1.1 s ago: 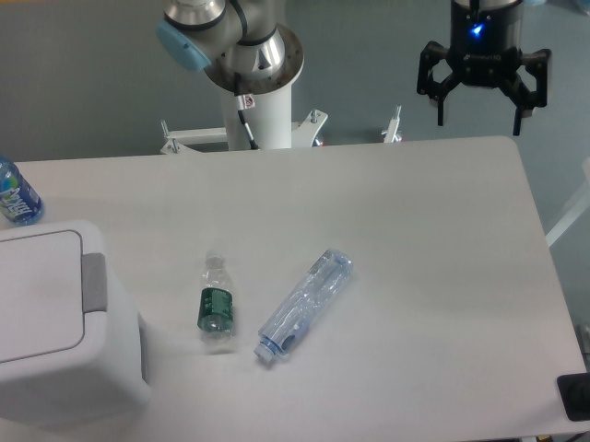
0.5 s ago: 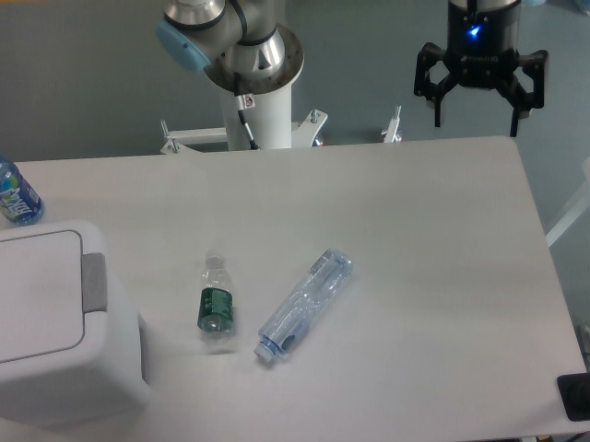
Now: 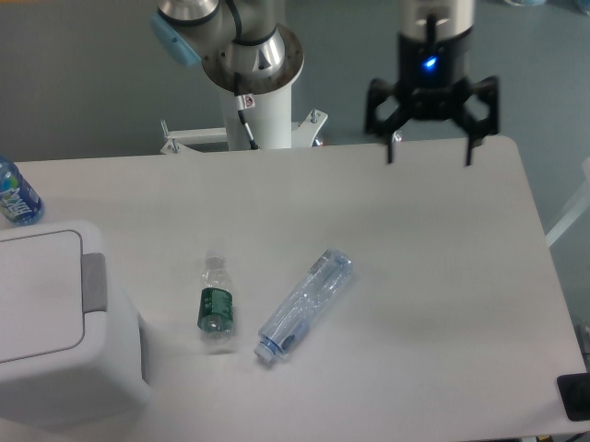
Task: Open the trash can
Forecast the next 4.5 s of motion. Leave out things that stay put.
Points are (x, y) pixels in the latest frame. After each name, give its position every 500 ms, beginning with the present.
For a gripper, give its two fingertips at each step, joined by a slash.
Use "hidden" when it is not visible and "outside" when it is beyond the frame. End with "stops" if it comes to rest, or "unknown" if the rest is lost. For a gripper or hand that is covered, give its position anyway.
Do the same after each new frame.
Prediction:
gripper: (476, 159)/(404, 159) (363, 224)/(292, 228) (274, 270)/(201, 280) (210, 282)/(134, 287) (191, 283)/(114, 287) (185, 289)/(109, 292) (186, 289)/(111, 293) stops

